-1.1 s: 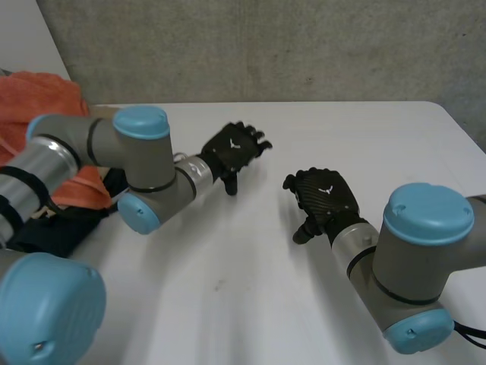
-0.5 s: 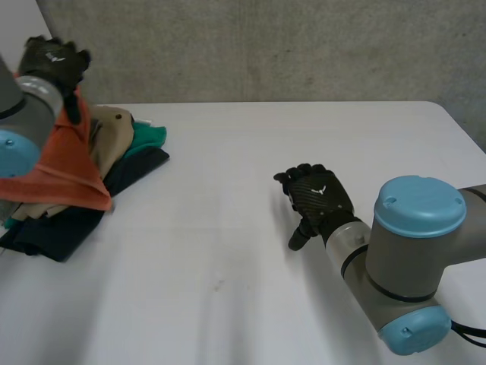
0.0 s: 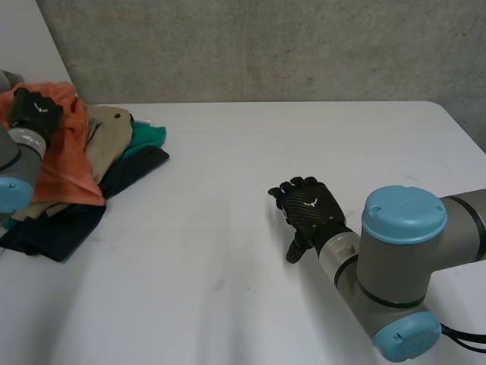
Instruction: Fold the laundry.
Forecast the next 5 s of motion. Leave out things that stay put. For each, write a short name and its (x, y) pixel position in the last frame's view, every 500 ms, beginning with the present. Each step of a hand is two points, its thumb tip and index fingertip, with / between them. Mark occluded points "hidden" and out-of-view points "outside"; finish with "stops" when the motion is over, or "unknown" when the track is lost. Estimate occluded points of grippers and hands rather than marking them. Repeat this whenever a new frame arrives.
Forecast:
orange towel: (50, 144) (156, 103) (219, 228) (237, 218) (255, 208) (269, 212) (272, 228) (274, 198) (289, 106) (277, 214) (279, 234)
left robot hand: (55, 131)/(61, 113) (137, 62)/(135, 42) (197, 224)/(212, 157) (208, 220)/(222, 161) (220, 216)/(233, 166) (204, 203)/(221, 148) (172, 194)/(193, 141) (169, 182)/(186, 161) (149, 116)/(161, 87) (151, 241)/(168, 206) (126, 247)/(140, 217)
right robot hand: (292, 259)/(270, 192) (327, 203)/(314, 135) (355, 202)/(347, 139) (345, 177)/(336, 132) (336, 153)/(325, 124) (341, 150)/(328, 112) (338, 195)/(321, 139) (313, 208)/(296, 177) (359, 93)/(349, 68) (346, 272)/(317, 239) (349, 305)/(311, 267)

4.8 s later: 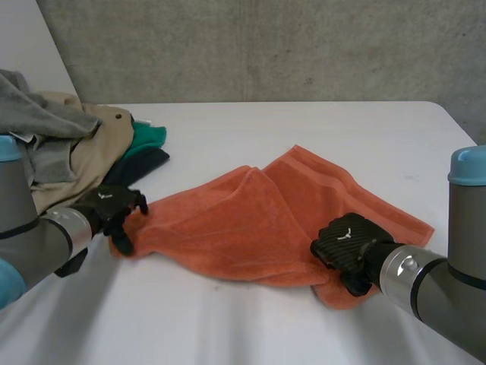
orange towel: (277, 228) (281, 243) (281, 243) (280, 241) (278, 237) (271, 217) (264, 193) (258, 173) (256, 175) stops
left robot hand: (128, 250)/(144, 210) (124, 243)/(134, 227) (115, 241)/(127, 211) (115, 214)/(124, 196) (129, 103)/(139, 78) (135, 124)/(147, 97) (139, 177)/(153, 150) (140, 221)/(155, 192) (135, 219)/(148, 190) (136, 229)/(145, 201) (130, 236)/(138, 212)
right robot hand: (351, 288)/(317, 252) (345, 329)/(302, 290) (341, 310)/(302, 272) (335, 287)/(300, 247) (315, 205)/(286, 153) (331, 195)/(309, 150) (356, 204)/(342, 170) (377, 211)/(371, 189) (371, 209)/(367, 192) (386, 197)/(382, 182) (403, 190)/(398, 177)

